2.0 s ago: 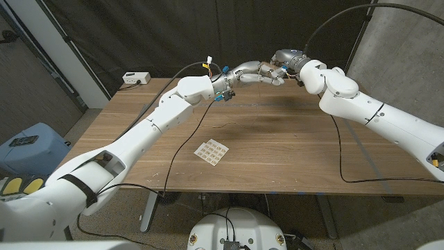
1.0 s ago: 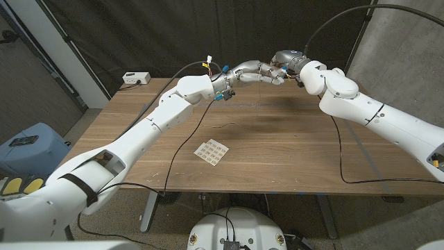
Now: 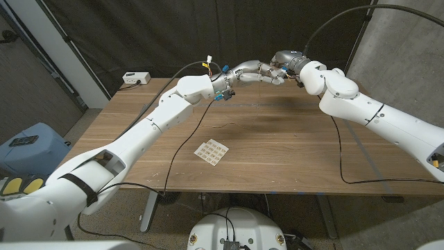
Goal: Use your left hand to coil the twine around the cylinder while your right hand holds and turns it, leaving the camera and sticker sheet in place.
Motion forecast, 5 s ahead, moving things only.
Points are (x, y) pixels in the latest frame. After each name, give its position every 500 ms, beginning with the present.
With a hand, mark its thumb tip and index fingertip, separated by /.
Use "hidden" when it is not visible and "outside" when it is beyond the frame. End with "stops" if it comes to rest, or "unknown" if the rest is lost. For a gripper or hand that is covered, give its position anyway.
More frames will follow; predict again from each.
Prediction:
left robot hand: (272, 74)/(280, 76) (272, 74)/(280, 76) (272, 74)/(280, 76) (272, 74)/(280, 76) (272, 74)/(280, 76) (272, 74)/(280, 76) (272, 81)/(280, 84) (273, 91)/(281, 95) (276, 98)/(286, 103) (280, 94)/(291, 100) (283, 90)/(295, 96)

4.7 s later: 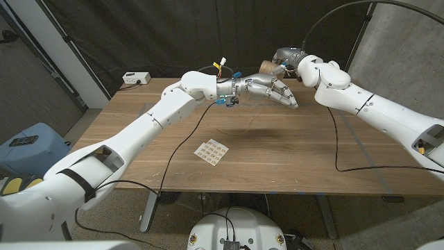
brown twine spool: (271, 71) (273, 74) (273, 75) (273, 75) (273, 75) (273, 75) (282, 78) (286, 81) (283, 85) (279, 87) (274, 90)
left robot hand: (282, 92)/(293, 99) (284, 88)/(296, 94) (284, 87)/(296, 93) (284, 87)/(296, 92) (284, 87)/(296, 92) (284, 87)/(296, 92) (282, 73)/(293, 77) (281, 58)/(293, 61) (281, 45)/(295, 47) (282, 38)/(296, 39) (282, 31)/(297, 32)
right robot hand: (268, 78)/(273, 64) (270, 81)/(273, 67) (271, 82)/(274, 67) (271, 82)/(274, 67) (271, 82)/(274, 67) (271, 82)/(274, 67) (278, 85)/(282, 72) (282, 88)/(287, 74) (280, 92)/(284, 77) (275, 94)/(279, 80) (271, 97)/(274, 81)

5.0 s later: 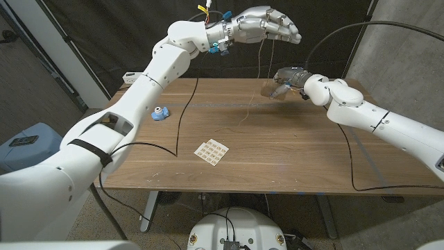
brown twine spool: (274, 90) (271, 92) (269, 95) (267, 98) (264, 101) (262, 101) (263, 101) (269, 99) (275, 96) (274, 92) (272, 88)
left robot hand: (282, 31)/(297, 32) (280, 25)/(293, 25) (276, 19)/(290, 18) (275, 14)/(289, 12) (273, 8)/(287, 6) (271, 7)/(284, 4) (267, 6)/(280, 3) (263, 8)/(276, 6) (260, 10)/(273, 8) (256, 19)/(269, 18) (254, 32)/(265, 32)
right robot hand: (271, 97)/(274, 81) (268, 99)/(271, 83) (267, 103)/(270, 86) (265, 107)/(269, 89) (262, 110)/(265, 92) (261, 112)/(263, 93) (262, 112)/(263, 93) (268, 112)/(268, 91) (273, 108)/(273, 87) (272, 105)/(272, 82) (270, 102)/(271, 78)

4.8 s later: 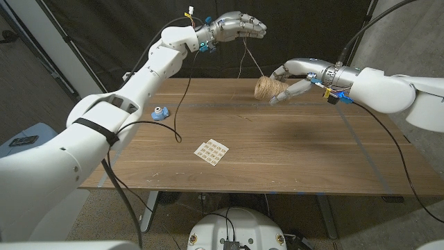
brown twine spool: (272, 90) (272, 85) (273, 81) (274, 77) (275, 73) (276, 71) (277, 69) (277, 66) (275, 62) (273, 59) (272, 56)
left robot hand: (254, 28)/(266, 28) (253, 38)/(264, 39) (253, 48)/(264, 50) (252, 57)/(263, 59) (251, 64)/(262, 67) (250, 70)/(260, 73) (249, 77)/(259, 80) (248, 82)/(258, 84) (246, 85)/(256, 87) (244, 88)/(254, 90) (246, 91)/(255, 93)
right robot hand: (270, 103)/(271, 80) (270, 99)/(271, 75) (271, 95)/(272, 72) (272, 91)/(273, 67) (273, 87)/(275, 63) (274, 85)/(277, 61) (275, 82)/(278, 58) (274, 78)/(278, 55) (272, 73)/(276, 51) (270, 69)/(275, 47) (269, 65)/(274, 44)

